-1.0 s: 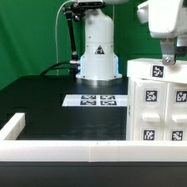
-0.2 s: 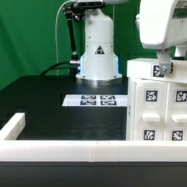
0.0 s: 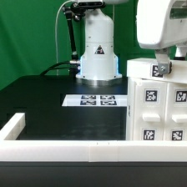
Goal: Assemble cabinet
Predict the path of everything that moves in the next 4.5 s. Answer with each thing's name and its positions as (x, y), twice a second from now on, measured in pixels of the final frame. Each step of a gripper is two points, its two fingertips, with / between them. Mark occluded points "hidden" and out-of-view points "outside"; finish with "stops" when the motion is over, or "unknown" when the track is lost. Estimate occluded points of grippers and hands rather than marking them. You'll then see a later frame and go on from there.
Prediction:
white cabinet top with markers: (160, 70) (165, 70) (169, 70) (169, 70) (166, 71) (163, 72) (164, 71) (162, 70) (160, 70) (160, 70)
gripper: (166, 72)/(177, 67) (160, 72)/(183, 68) (155, 70)/(185, 69) (152, 69)/(185, 69) (151, 69)/(181, 71) (151, 69)/(175, 72) (158, 68)/(164, 72) (163, 66)/(160, 69) (168, 66)/(165, 72) (168, 67)/(165, 73)

